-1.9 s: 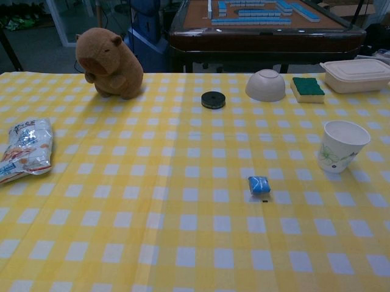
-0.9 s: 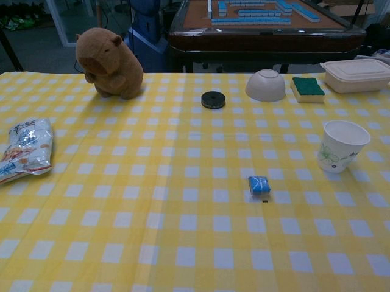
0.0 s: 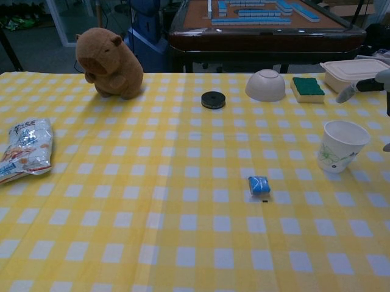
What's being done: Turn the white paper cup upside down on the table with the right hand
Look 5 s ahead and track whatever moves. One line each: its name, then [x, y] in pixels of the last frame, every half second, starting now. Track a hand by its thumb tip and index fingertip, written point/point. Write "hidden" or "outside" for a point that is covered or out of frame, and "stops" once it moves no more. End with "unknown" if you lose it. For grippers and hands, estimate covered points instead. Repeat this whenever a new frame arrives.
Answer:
white paper cup: [342, 146] [342, 146] [342, 146] [342, 147] [343, 136] [341, 126] [336, 138] [320, 155] stops
five-fingered robot hand: [384, 150]/[338, 101] [364, 155]/[325, 114] [357, 155]/[324, 121] [352, 154]/[326, 127] [353, 143]/[332, 115] [356, 132]/[342, 104] [353, 143]/[340, 117] [342, 153]/[319, 122] [354, 148]/[324, 98] [363, 151]/[323, 97] [339, 167]/[306, 124]

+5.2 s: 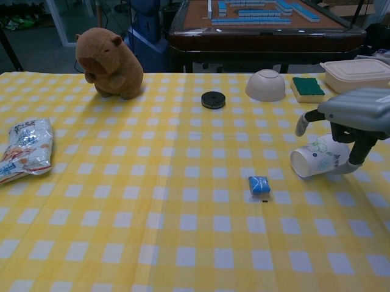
white paper cup: [322, 156] [322, 156] [322, 156] [316, 142] [291, 136] [280, 148] [272, 162] [261, 165] [254, 172] [258, 176] [261, 176]
five-fingered robot hand: [329, 173]/[299, 135] [320, 174]/[290, 143] [317, 171]/[296, 150] [308, 158]/[293, 132] [288, 141]/[275, 111] [285, 145]/[270, 119] [279, 158]/[263, 131] [265, 162]/[250, 136] [256, 168]/[241, 142] [266, 164]/[236, 121] [308, 172]/[268, 113]

